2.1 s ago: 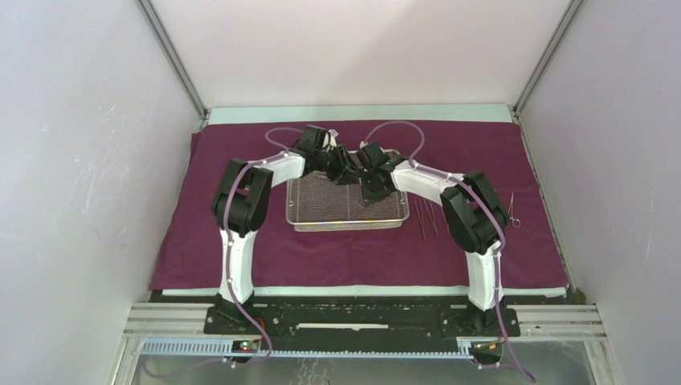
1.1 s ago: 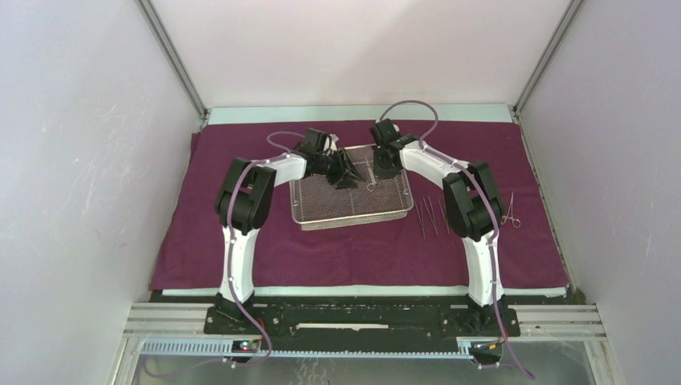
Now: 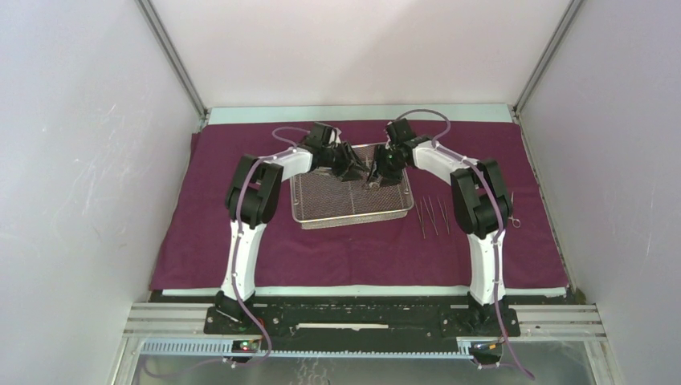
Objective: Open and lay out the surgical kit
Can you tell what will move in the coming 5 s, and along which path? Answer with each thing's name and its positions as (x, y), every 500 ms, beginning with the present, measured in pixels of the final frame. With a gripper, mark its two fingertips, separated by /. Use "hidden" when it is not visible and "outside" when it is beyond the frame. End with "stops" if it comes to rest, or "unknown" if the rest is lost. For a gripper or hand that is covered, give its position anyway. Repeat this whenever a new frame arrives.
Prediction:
steel surgical scissors: (370, 177) (369, 177) (368, 179) (367, 179) (366, 180) (369, 183) (372, 187) (373, 191) stops
left gripper: (363, 178)/(369, 170) (357, 176)/(363, 168) (348, 175)/(355, 166) (345, 180)/(352, 172) (343, 187)/(350, 178) (343, 187)/(350, 179) (343, 187)/(350, 179) (343, 187)/(351, 179) (344, 185)/(352, 176) stops
right gripper: (368, 181)/(380, 186) (365, 174)/(375, 177) (363, 164)/(371, 165) (363, 169)/(370, 168) (364, 175)/(370, 174) (366, 179)/(373, 178) (370, 182)/(376, 181) (371, 187)/(378, 185) stops

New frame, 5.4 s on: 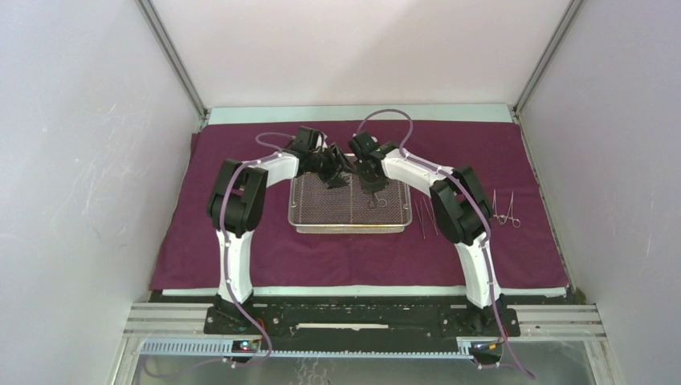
left gripper: (348, 185)/(354, 170) (348, 187)/(357, 169) (348, 187)/(359, 168) (350, 183)/(361, 162) (354, 175)/(363, 153) (356, 173)/(362, 152) (356, 175)/(360, 155) (357, 175)/(361, 157) (359, 175)/(362, 157) (358, 175)/(362, 161) (359, 174)/(363, 165)

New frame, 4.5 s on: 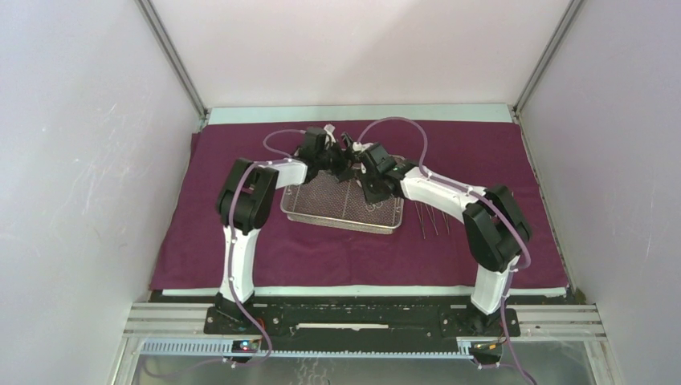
left gripper: (358, 175)/(362, 161) (359, 174)/(363, 165) (359, 174)/(364, 169) (357, 177)/(363, 173) (357, 181)/(361, 177) (356, 183)/(360, 179) (355, 182)/(359, 179) (353, 182)/(357, 179) (351, 182)/(355, 180) (348, 182)/(353, 180) (345, 182)/(349, 180)
right gripper: (368, 204)/(376, 202) (372, 202)/(380, 200) (377, 199)/(384, 198) (381, 197)/(388, 196) (381, 197)/(388, 196) (381, 197)/(388, 196) (381, 197)/(388, 196) (380, 198)/(387, 196) (378, 200)/(386, 198) (375, 202)/(382, 200) (371, 200)/(379, 198)

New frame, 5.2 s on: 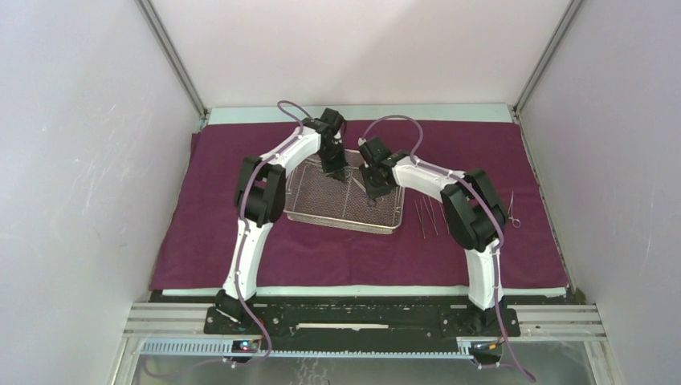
steel surgical scissors: (366, 191) (356, 194) (351, 195) (353, 195) stops
left gripper: (344, 182)/(348, 180) (339, 180)/(344, 178) (338, 180)/(343, 178) (337, 184)/(342, 182) (332, 189)/(338, 188) (329, 189)/(336, 188) (329, 188)/(335, 188) (329, 188)/(335, 187) (334, 188)/(341, 184) (338, 186)/(346, 180) (343, 186)/(352, 180)
right gripper: (370, 199)/(378, 197) (357, 204)/(365, 202) (354, 194)/(361, 193) (358, 175)/(365, 175) (354, 181)/(362, 180) (352, 180)/(360, 179) (351, 179)/(358, 178) (349, 179)/(356, 178) (350, 179)/(357, 178) stops

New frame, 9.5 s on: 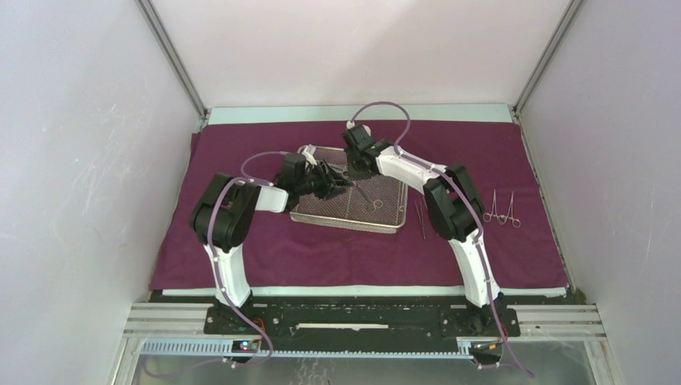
left gripper: (347, 191)/(354, 184) (346, 191)/(353, 184) (345, 191)/(352, 184) (345, 191)/(352, 184) (346, 191)/(353, 184) (350, 193)/(356, 185) (355, 194)/(360, 186) (358, 193)/(364, 187) (361, 193)/(367, 186) (363, 194)/(370, 188) (364, 185)/(369, 181)

